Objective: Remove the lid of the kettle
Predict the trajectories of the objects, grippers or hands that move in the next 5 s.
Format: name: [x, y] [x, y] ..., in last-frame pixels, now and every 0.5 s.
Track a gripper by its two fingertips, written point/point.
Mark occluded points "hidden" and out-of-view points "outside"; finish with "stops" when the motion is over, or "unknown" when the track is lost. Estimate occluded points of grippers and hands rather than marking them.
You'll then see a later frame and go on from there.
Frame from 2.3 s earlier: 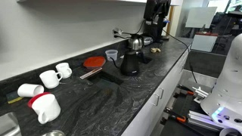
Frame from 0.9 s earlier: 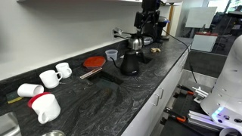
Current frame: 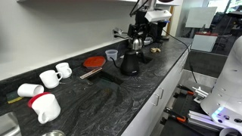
gripper: [143, 40]/[132, 43] [141, 43]/[130, 45] [141, 42]/[130, 45] [137, 44]/[126, 46] [133, 43]/[122, 45] [133, 44]/[122, 46] [133, 44]/[122, 47] [134, 45]/[123, 48] [134, 46]/[124, 49] [132, 48]/[126, 49] [132, 48]/[127, 49]

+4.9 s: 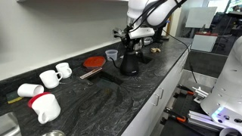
black kettle lid: [130, 51] [131, 49] [131, 47] [132, 46] [135, 48] [136, 49] [140, 57] [143, 69] [143, 80] [141, 86] [137, 86]
gripper: [132, 48]/[127, 49] [133, 46]/[128, 47] [134, 43]/[129, 44] [134, 42]/[129, 43] [135, 44]/[132, 46] [137, 45]/[135, 47] [138, 50]/[136, 52] [142, 64]/[141, 67] [142, 76]/[142, 80] [140, 81]/[139, 85] [136, 81]/[135, 85]

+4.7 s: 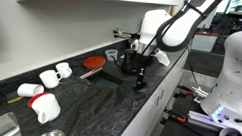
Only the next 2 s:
black kettle lid: [140, 87] [135, 86] [134, 86] stops
gripper: [139, 82]/[139, 86] [135, 80]/[134, 84] [135, 79]/[133, 85] [134, 74]/[131, 81] [134, 66]/[132, 72]

